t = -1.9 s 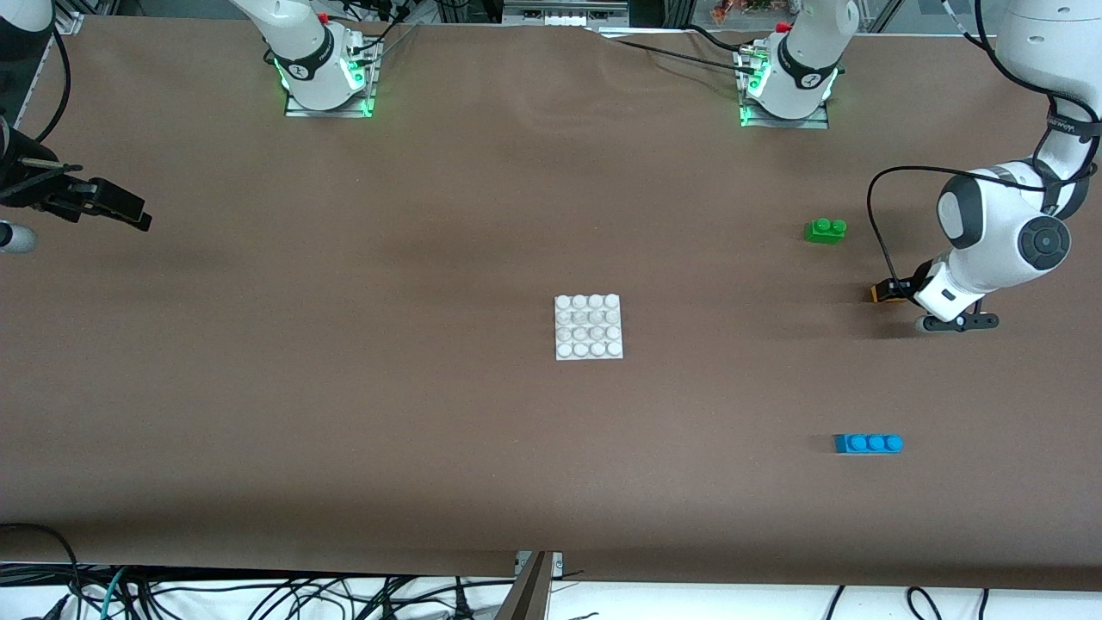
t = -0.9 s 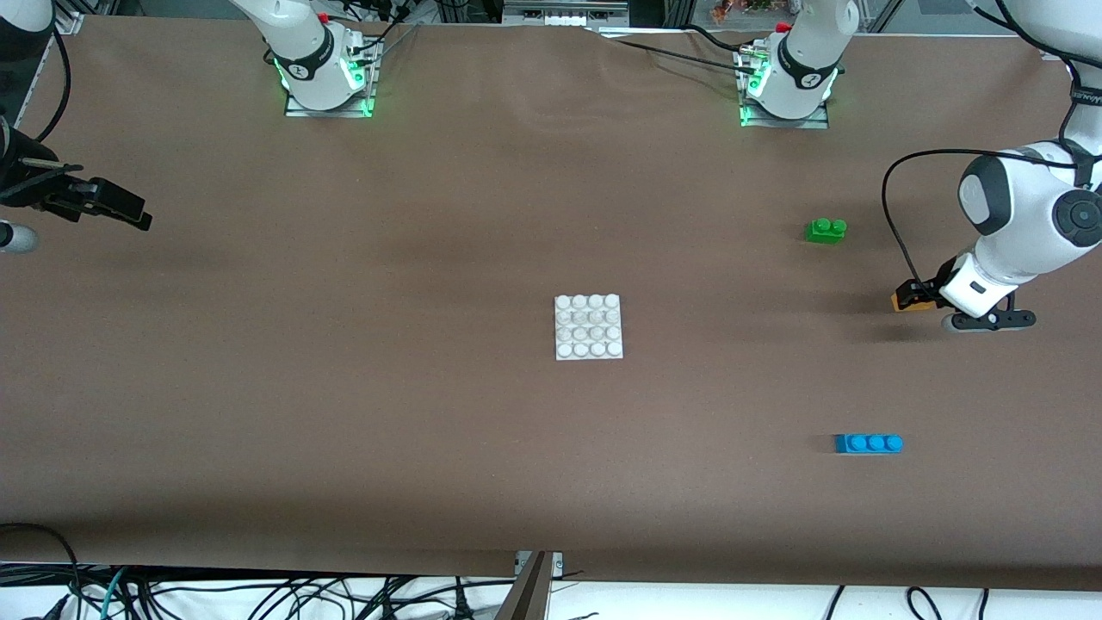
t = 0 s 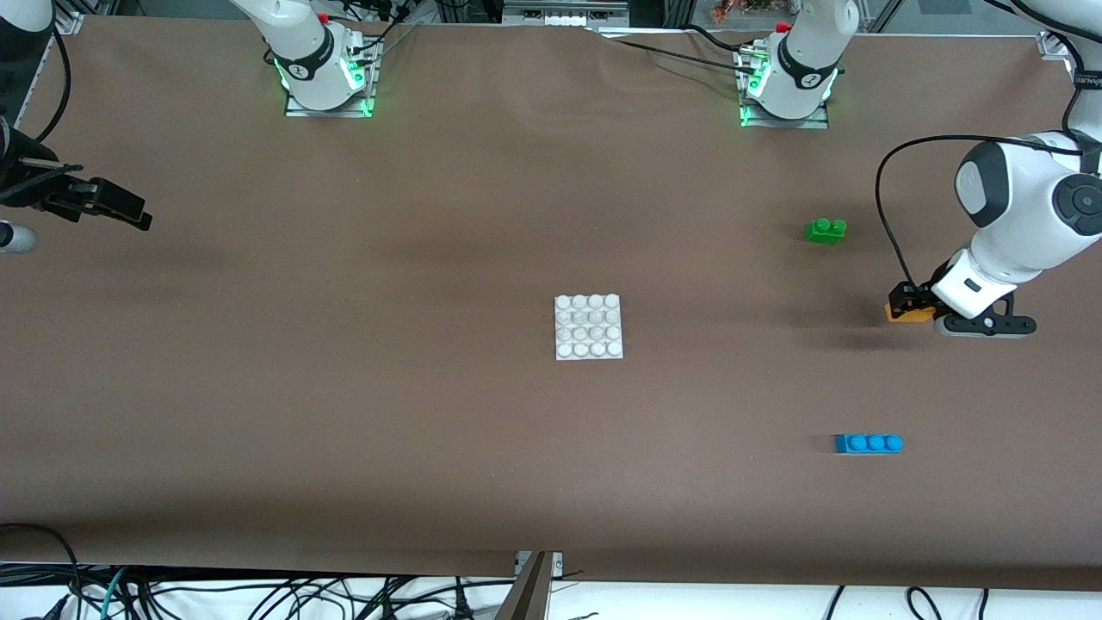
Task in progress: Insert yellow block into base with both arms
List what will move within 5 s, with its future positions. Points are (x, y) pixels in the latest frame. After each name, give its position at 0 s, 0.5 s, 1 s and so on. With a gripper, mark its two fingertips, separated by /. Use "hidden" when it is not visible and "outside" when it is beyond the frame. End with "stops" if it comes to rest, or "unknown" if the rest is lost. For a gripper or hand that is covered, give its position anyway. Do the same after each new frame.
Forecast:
yellow block: (909, 312) (865, 315) (799, 308) (740, 305) hidden hidden hidden hidden hidden hidden hidden
robot's left gripper: (896, 313)/(932, 314) (849, 318)/(886, 319) (783, 307)/(820, 306) (712, 308)/(747, 308) (659, 310)/(694, 309) (618, 313)/(653, 311) (585, 309)/(618, 307) (581, 319)/(614, 316) stops

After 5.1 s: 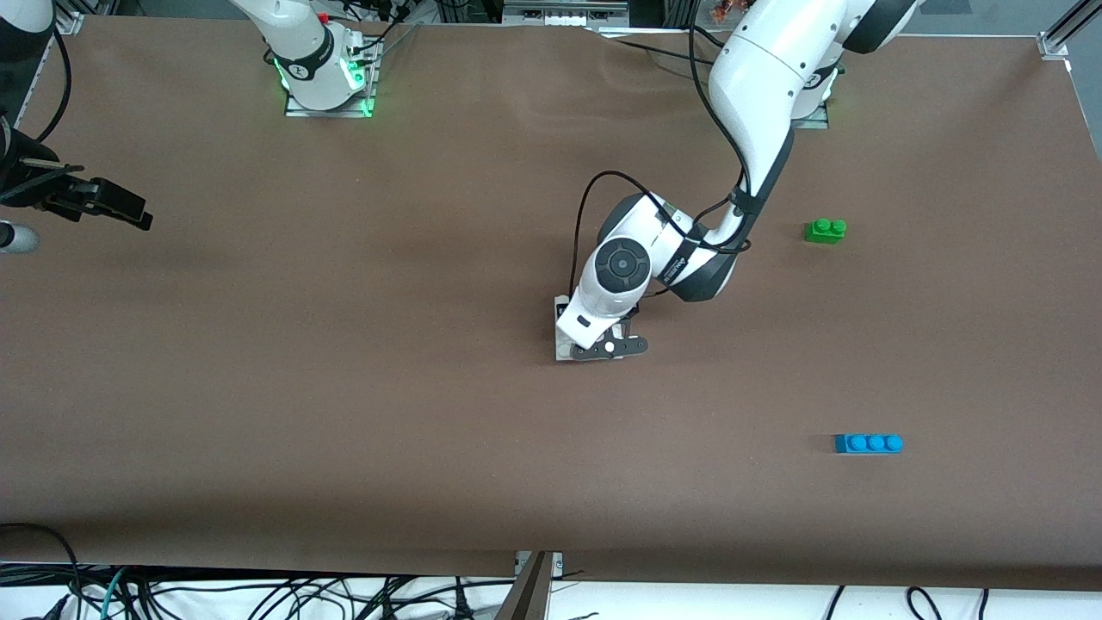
robot's left gripper: (575, 320)/(606, 316) (575, 321)/(606, 318) (574, 321)/(606, 318) (565, 323)/(609, 318) (592, 322)/(641, 314) (705, 283)/(761, 277) (820, 227)/(884, 234) (891, 208)/(959, 219) (897, 195)/(964, 206) (904, 195)/(972, 203) (917, 195)/(986, 202)

